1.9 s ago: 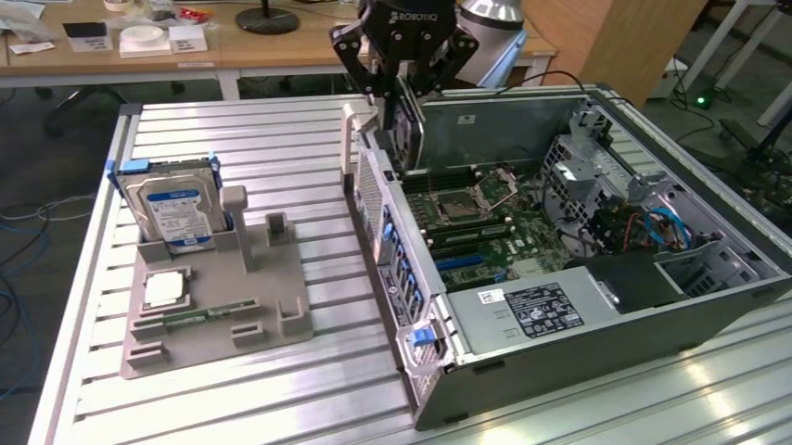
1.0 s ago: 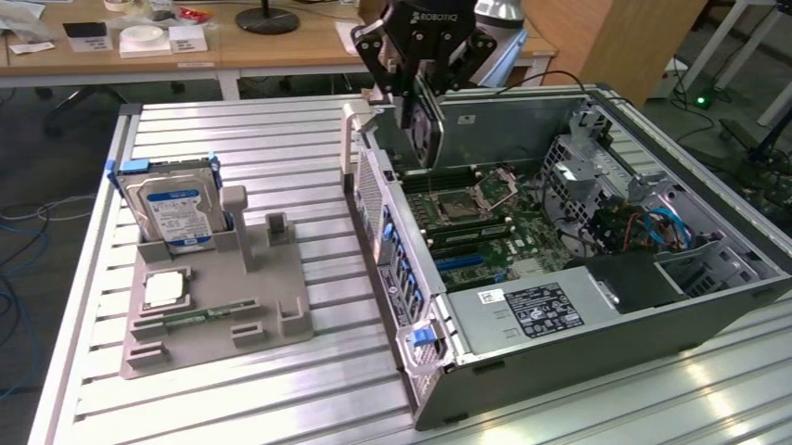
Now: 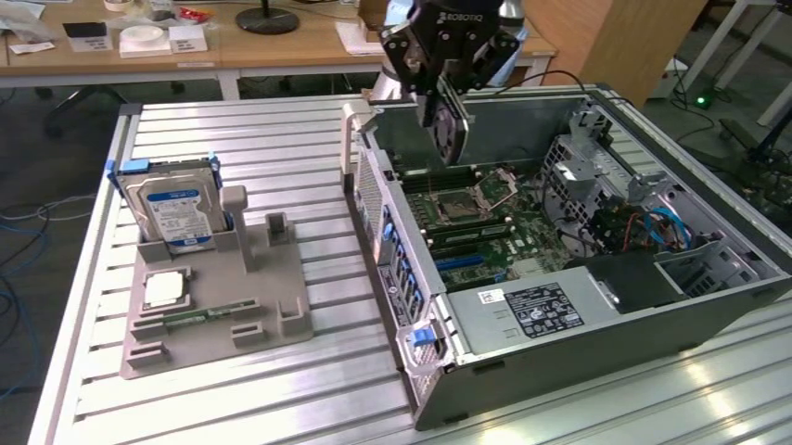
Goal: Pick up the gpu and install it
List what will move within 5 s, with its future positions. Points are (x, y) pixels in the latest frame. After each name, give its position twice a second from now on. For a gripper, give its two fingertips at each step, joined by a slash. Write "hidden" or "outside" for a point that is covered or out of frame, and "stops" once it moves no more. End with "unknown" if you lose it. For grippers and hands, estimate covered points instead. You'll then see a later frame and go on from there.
graphics card: (445, 117) (457, 117) (468, 116) (481, 115) (494, 114) (506, 112) (516, 112) (527, 111) (537, 110) (548, 108) (552, 108)
gripper: (440, 121)/(424, 122) (451, 120)/(435, 121) (461, 119)/(445, 120) (473, 118)/(458, 119) (485, 118)/(469, 118) (496, 117)/(481, 118) (508, 116)/(494, 117) (520, 115)/(505, 116) (531, 114)/(517, 115) (543, 113)/(529, 114) (547, 113)/(533, 114)

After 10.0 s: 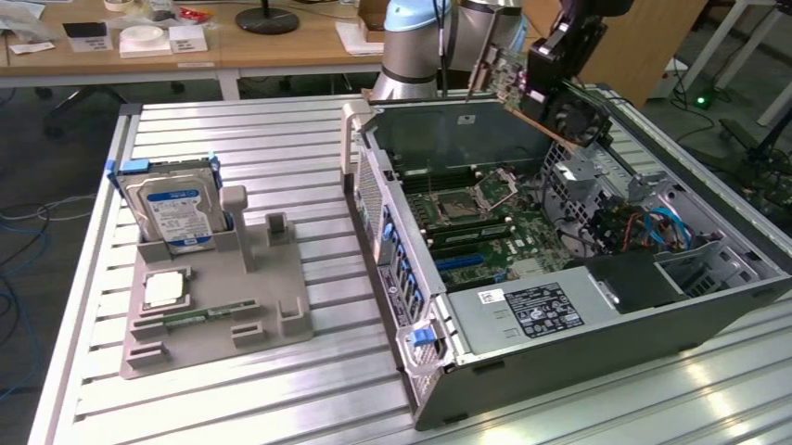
gripper: (541, 111)/(534, 116) (541, 111)/(534, 117) (540, 111)/(534, 117) (539, 111)/(534, 117) (537, 112)/(535, 120) (536, 114)/(535, 122) (535, 116)/(535, 125) (537, 117)/(538, 126) stops

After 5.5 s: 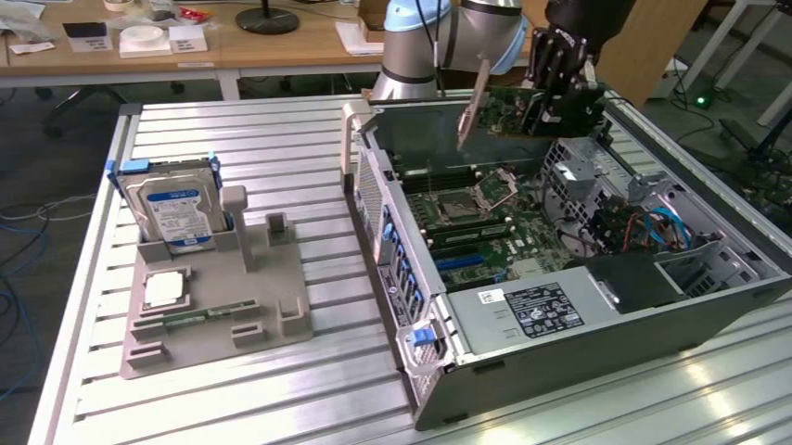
graphics card: (535, 111) (534, 113) (534, 115) (533, 118) (532, 121) (531, 123) (530, 126) (529, 129) (528, 132) (525, 137) (522, 140)
gripper: (533, 124)/(538, 134) (531, 126)/(538, 135) (532, 127)/(538, 136) (529, 130)/(535, 140) (528, 133)/(534, 142) (528, 135)/(534, 145) (527, 136)/(534, 145) (526, 138)/(533, 148) (525, 142)/(531, 151) (525, 145)/(531, 155) (520, 148)/(526, 158)

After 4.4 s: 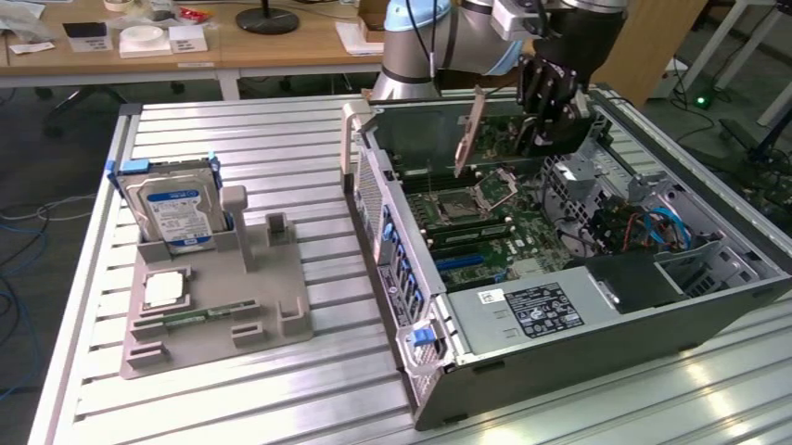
graphics card: (526, 136) (522, 140) (518, 143) (512, 147) (507, 154) (501, 161) (496, 168) (494, 175) (492, 182) (490, 188) (485, 194)
gripper: (525, 145)/(531, 155) (521, 147)/(528, 157) (515, 152)/(521, 162) (510, 155)/(516, 165) (505, 161)/(511, 171) (504, 168)/(511, 178) (493, 175)/(499, 185) (495, 183)/(501, 194) (497, 191)/(503, 201) (494, 196)/(500, 207) (489, 202)/(495, 212)

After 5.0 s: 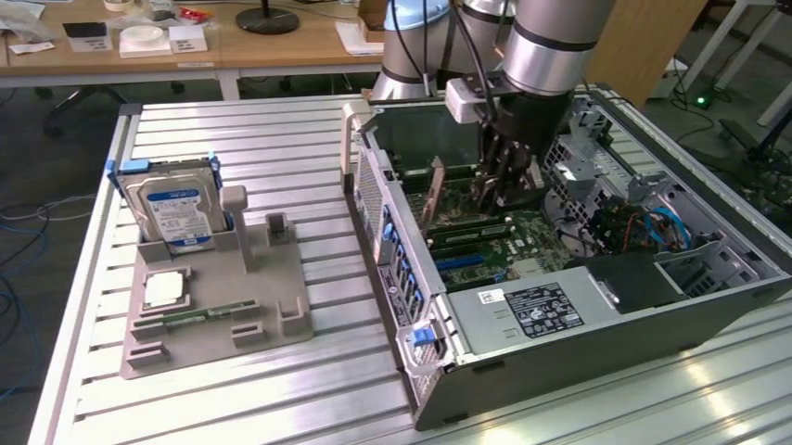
graphics card: (485, 194) (482, 199) (479, 204) (477, 208) (474, 212) (471, 216) (468, 221) (465, 225) (465, 229) stops
gripper: (489, 202)/(495, 212) (485, 207)/(491, 218) (483, 211)/(489, 222) (483, 216)/(488, 226) (480, 220)/(485, 231) (476, 225)/(481, 236) (472, 229)/(478, 240) (471, 233)/(476, 244) (468, 237)/(473, 247) stops

